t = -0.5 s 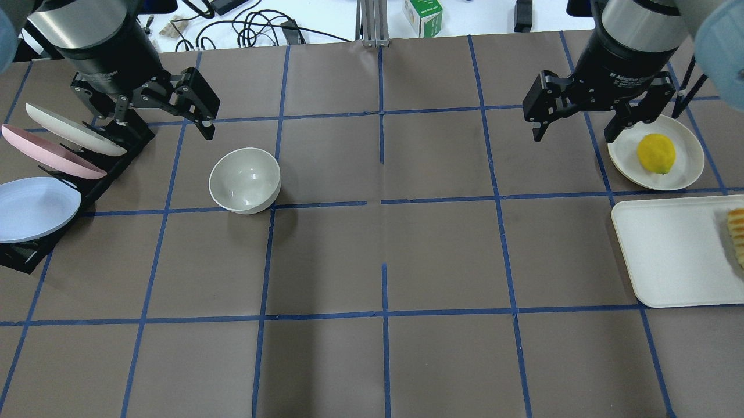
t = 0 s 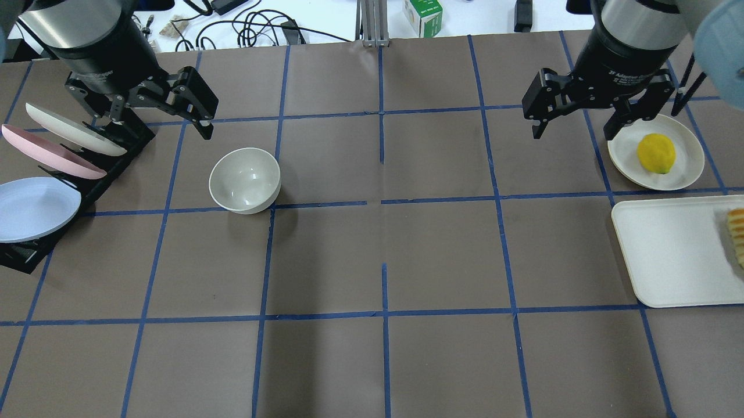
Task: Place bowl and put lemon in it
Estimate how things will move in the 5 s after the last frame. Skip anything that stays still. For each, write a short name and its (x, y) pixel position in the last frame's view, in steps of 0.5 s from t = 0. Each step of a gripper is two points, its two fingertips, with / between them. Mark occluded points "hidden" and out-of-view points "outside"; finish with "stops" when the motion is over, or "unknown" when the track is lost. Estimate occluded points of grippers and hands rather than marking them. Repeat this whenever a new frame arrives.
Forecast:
white bowl: (245, 181) (245, 181) (245, 181) (245, 181) (246, 179) (247, 176) (248, 174) (294, 163) (364, 172) (381, 183) (381, 183)
yellow lemon: (656, 153) (656, 153) (656, 153) (656, 153) (656, 153) (656, 153) (656, 153) (658, 153) (664, 147) (601, 131) (495, 138)
robot's left gripper: (147, 134)/(209, 134) (163, 135)/(218, 134) (174, 147)/(218, 140) (192, 180)/(230, 175) (204, 190)/(236, 186) (216, 189)/(231, 187) (224, 182)/(224, 182) (272, 172)/(272, 172) (335, 182)/(335, 182) (352, 190)/(354, 190) (298, 159)/(336, 150)
robot's right gripper: (538, 134)/(604, 135) (547, 117)/(611, 119) (606, 102)/(664, 102) (642, 114)/(691, 106) (661, 132)/(701, 118) (646, 141)/(684, 131) (634, 147)/(671, 141) (638, 155)/(664, 152) (646, 147)/(675, 145) (584, 130)/(616, 132) (477, 134)/(509, 140)

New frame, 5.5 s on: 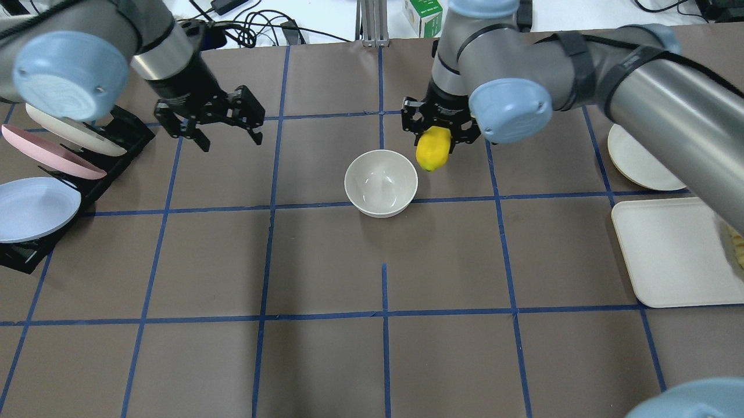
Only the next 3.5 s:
yellow lemon: (432, 147) (390, 173) (384, 187) stops
robot's left gripper: (205, 149)/(254, 142) (151, 152)/(208, 155) (161, 144)/(220, 151) (132, 135)/(193, 140) stops
robot's right gripper: (413, 145)/(442, 151) (373, 171)/(401, 175) (372, 184)/(399, 188) (372, 188)/(398, 192) (364, 182)/(403, 188) (366, 168)/(409, 174) (434, 155)/(486, 161) (494, 139)/(554, 146)

